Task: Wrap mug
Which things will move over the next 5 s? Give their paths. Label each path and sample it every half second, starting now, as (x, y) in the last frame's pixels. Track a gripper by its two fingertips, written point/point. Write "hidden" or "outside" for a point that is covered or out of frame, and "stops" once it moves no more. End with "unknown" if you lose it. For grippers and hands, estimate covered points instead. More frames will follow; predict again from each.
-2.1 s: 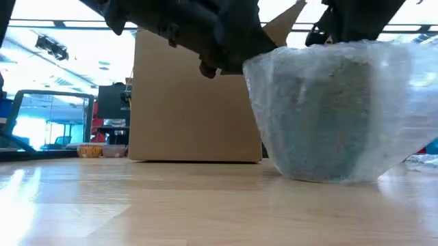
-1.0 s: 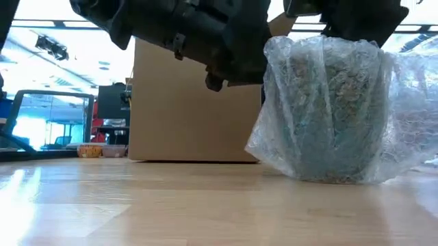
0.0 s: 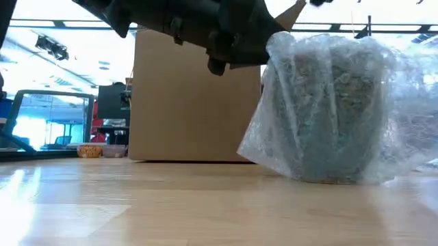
bubble-wrapped mug: (342, 109) (342, 109) (335, 110) (328, 111) stops
left gripper: (301, 52)/(296, 57) (291, 1)/(280, 16) (272, 27)/(263, 39) (253, 52)/(245, 61) (244, 63)/(237, 73) (247, 75)/(240, 85) (250, 83)/(244, 94) (256, 86)/(250, 96) (258, 90)/(252, 99) (258, 91)/(252, 99) (253, 78)/(247, 87)
right gripper: outside (335, 0)/(362, 16) (332, 21)/(359, 24) (328, 41)/(356, 31) (320, 51)/(357, 36) (324, 55)/(358, 49) (321, 56)/(357, 49) (331, 61)/(357, 73) (314, 64)/(343, 69) (324, 75)/(350, 103) (312, 110)/(329, 131)

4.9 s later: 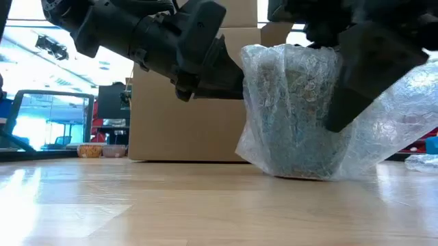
bubble-wrapped mug: (324, 111) (330, 110) hidden hidden hidden hidden (237, 5) (229, 10) (227, 15) hidden hidden
cardboard box: (197, 86) (197, 86) (197, 86) (197, 86) (197, 86) (193, 86) (189, 86) (188, 85) (192, 85) (205, 84) (229, 82)
left gripper: (259, 90)/(253, 98) (229, 30)/(223, 42) (208, 23)/(202, 28) (187, 16)/(180, 14) (166, 10)/(159, 0) outside outside outside (169, 36)/(165, 42) (184, 56)/(179, 61) (194, 49)/(189, 54)
right gripper: (313, 109)/(332, 131) (308, 111)/(319, 131) outside outside outside outside outside outside outside outside outside

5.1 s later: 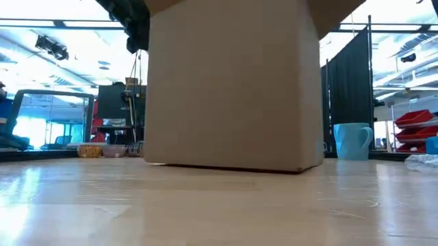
cardboard box: (235, 82) (242, 81) (240, 83) (253, 79) (227, 81) (215, 82) (213, 82) (199, 82) (165, 82) (172, 82) (210, 81)
left gripper: (197, 46)/(192, 52) (204, 42)/(198, 48) (202, 40)/(196, 45) (212, 7)/(207, 12) outside outside outside outside outside outside outside

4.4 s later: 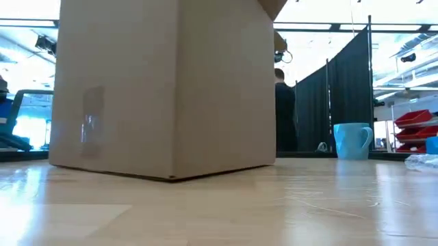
cardboard box: (164, 82) (203, 81) (241, 80) (281, 79) (313, 78) (316, 77) (295, 79) (278, 81) (280, 81) (276, 80) (275, 80)

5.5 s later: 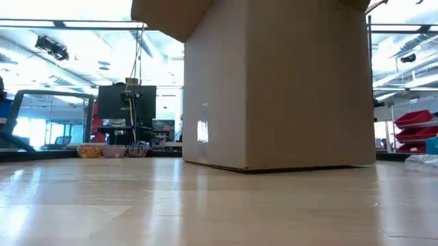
cardboard box: (275, 80) (275, 80) (263, 82) (250, 84) (240, 86) stops
right gripper: outside (379, 71)/(400, 83) (314, 60)/(338, 78) (249, 50)/(275, 73) (196, 41)/(225, 69) outside outside outside outside outside outside

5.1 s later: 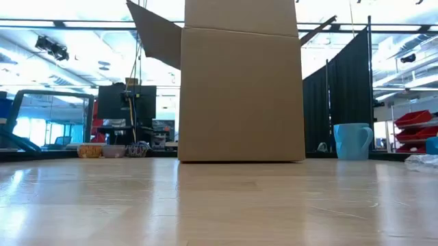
bubble wrap sheet: (426, 163) (426, 163) (426, 163) (419, 157) (391, 123) (261, 90) (270, 73) (332, 74) (339, 79) (346, 83) (339, 94)
left gripper: outside outside outside outside outside outside outside outside outside (291, 118)/(282, 120) (262, 100)/(257, 102)

